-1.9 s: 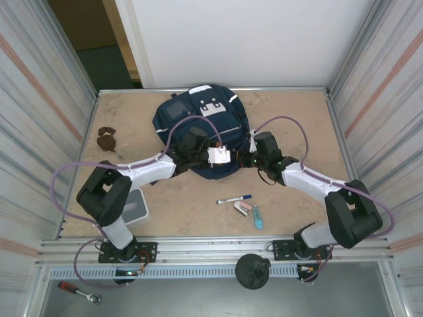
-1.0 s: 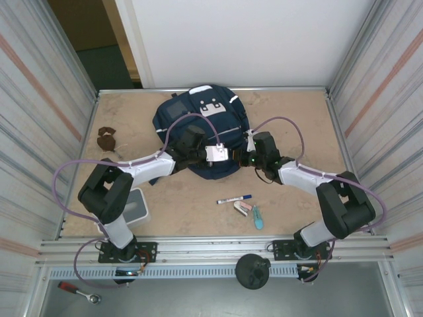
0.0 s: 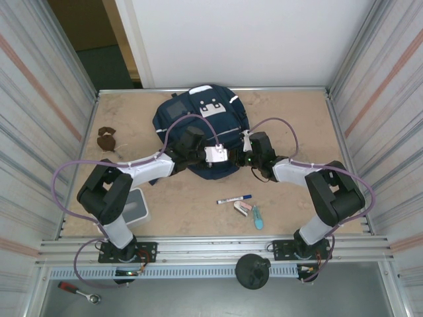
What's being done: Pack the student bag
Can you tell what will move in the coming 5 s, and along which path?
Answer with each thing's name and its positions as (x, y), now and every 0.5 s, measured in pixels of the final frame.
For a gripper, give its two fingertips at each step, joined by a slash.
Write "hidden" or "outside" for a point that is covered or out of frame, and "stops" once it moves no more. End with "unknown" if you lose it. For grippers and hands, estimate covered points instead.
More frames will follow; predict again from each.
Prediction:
navy blue backpack: (204, 130) (202, 131) (201, 132) (201, 132) (201, 132) (201, 132) (201, 132) (199, 131) (198, 132) (197, 134) (197, 136)
robot's left gripper: (219, 154)/(219, 155) (216, 154)/(216, 155) (207, 153)/(207, 154) (208, 154)/(208, 154) (208, 154)/(208, 155) (208, 154)/(208, 155) (207, 153)/(208, 154) (201, 150)/(202, 151) (207, 147)/(210, 161) (208, 149)/(209, 150) (199, 151)/(199, 152)
robot's right gripper: (230, 154)/(233, 153) (232, 152)/(232, 152) (238, 149)/(238, 149) (229, 153)/(236, 151) (220, 156)/(227, 152) (222, 158)/(227, 155) (226, 155)/(227, 155) (228, 152)/(229, 152) (222, 152)/(222, 152) (221, 155)/(221, 155) (233, 149)/(233, 149)

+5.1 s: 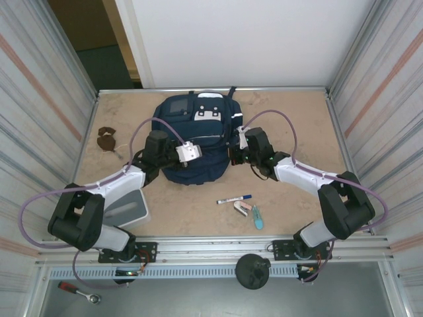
navy blue backpack: (196, 137) (195, 137) (194, 137) (193, 138) (194, 141) (195, 141) (206, 140) (217, 138) (223, 137) stops
robot's left gripper: (196, 150)/(197, 151) (201, 148)/(204, 163) (206, 148)/(207, 155) (204, 151)/(204, 152) (199, 155)/(199, 156) (200, 156)/(200, 156) (201, 158)/(201, 158) (201, 149)/(202, 152) (181, 135)/(196, 144) (195, 141)/(215, 153) (197, 143)/(215, 156)
robot's right gripper: (231, 149)/(231, 149) (223, 151)/(223, 151) (219, 154)/(219, 154) (222, 151)/(223, 151) (233, 140)/(233, 140) (241, 137)/(249, 138) (241, 131)/(242, 132) (261, 147)/(261, 147) (246, 163)/(255, 165) (248, 154)/(262, 155) (240, 160)/(253, 160)

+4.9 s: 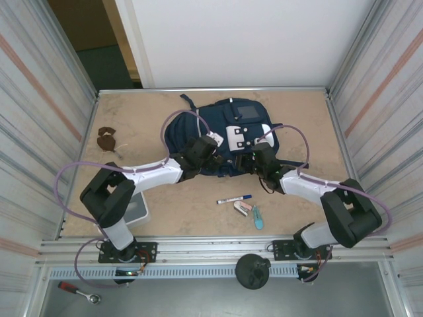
robot's left gripper: (198, 143)/(217, 157) (188, 145)/(206, 157) (172, 153)/(191, 161) (184, 155)/(201, 162) (185, 155)/(197, 159) (189, 160)/(194, 161) (191, 161)/(192, 162) (192, 159)/(192, 159) (192, 159)/(192, 159) (189, 158)/(189, 158) (192, 154)/(192, 154)
robot's right gripper: (240, 159)/(254, 159) (239, 160)/(253, 161) (239, 160)/(253, 161) (239, 160)/(253, 161) (239, 160)/(253, 161) (239, 161)/(253, 161) (239, 161)/(253, 161) (231, 155)/(245, 154) (219, 145)/(229, 148) (224, 146)/(225, 146) (233, 147)/(234, 148)

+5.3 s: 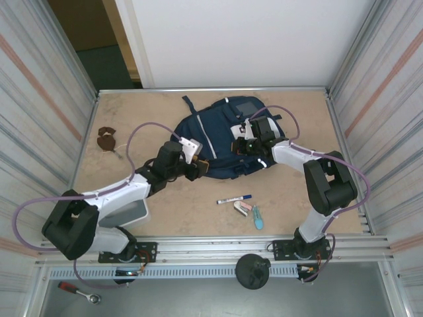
navy blue backpack: (227, 139) (227, 139) (227, 139) (227, 139) (227, 138) (227, 138) (222, 135) (220, 133) (220, 134) (221, 135) (216, 134)
robot's left gripper: (197, 158)/(206, 164) (203, 162)/(210, 166) (205, 164)/(209, 166) (204, 163)/(204, 163) (203, 161)/(203, 161) (204, 161)/(204, 162) (211, 165)/(211, 165) (228, 163)/(229, 164) (226, 164)/(226, 165) (203, 158)/(203, 158) (219, 159)/(219, 160)
robot's right gripper: (233, 147)/(234, 147) (233, 147)/(234, 147) (233, 147)/(234, 148) (234, 147)/(235, 147) (233, 146)/(235, 145) (253, 158)/(264, 161) (253, 146)/(263, 150) (251, 144)/(263, 150) (244, 160)/(245, 160) (248, 158)/(248, 158) (251, 141)/(252, 142)

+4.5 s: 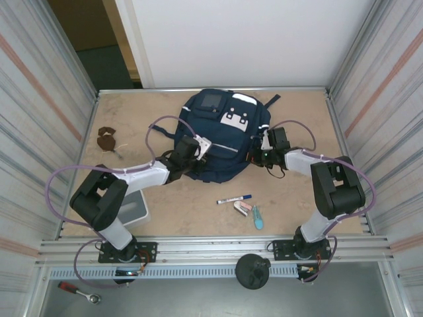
robot's left gripper: (202, 158)/(203, 158) (220, 159)/(220, 160) (232, 161)/(232, 161) (230, 163)/(230, 163) (209, 162)/(210, 162) (220, 163)/(220, 163) (230, 161)/(231, 162) (225, 163)/(226, 163) (210, 160)/(210, 160) (194, 150)/(204, 156) (203, 145)/(217, 156)
robot's right gripper: (248, 158)/(249, 158) (251, 141)/(253, 142) (247, 155)/(257, 159) (247, 159)/(247, 160) (248, 158)/(249, 159) (252, 150)/(253, 150) (256, 162)/(267, 166) (256, 166)/(257, 167) (260, 165)/(261, 166) (259, 163)/(261, 164) (259, 160)/(272, 163)

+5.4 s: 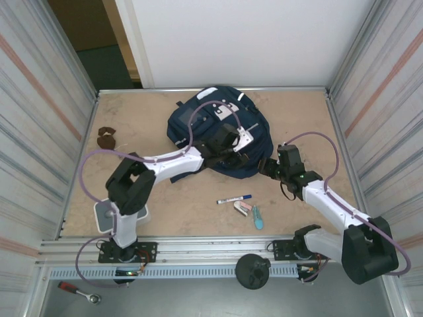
small pink and white stapler: (243, 207) (243, 207) (243, 207) (243, 207) (243, 207) hidden hidden (228, 166) (225, 134) (214, 131) (214, 131)
robot's left gripper: (232, 140)/(244, 156) (229, 137)/(238, 147) (227, 137)/(231, 141) (221, 136)/(222, 136) (221, 137)/(222, 138) (221, 137)/(222, 138) (221, 137)/(221, 138) (219, 129)/(220, 130) (222, 119)/(222, 119) (221, 114)/(221, 114) (220, 123)/(221, 124)
robot's right gripper: (263, 164)/(276, 168) (264, 169)/(277, 172) (257, 177)/(271, 179) (247, 185)/(261, 184) (235, 203)/(253, 197) (234, 213)/(248, 206) (229, 212)/(235, 208) (228, 165)/(233, 165) (220, 131)/(226, 134) (221, 134)/(233, 139) (248, 193)/(271, 193)

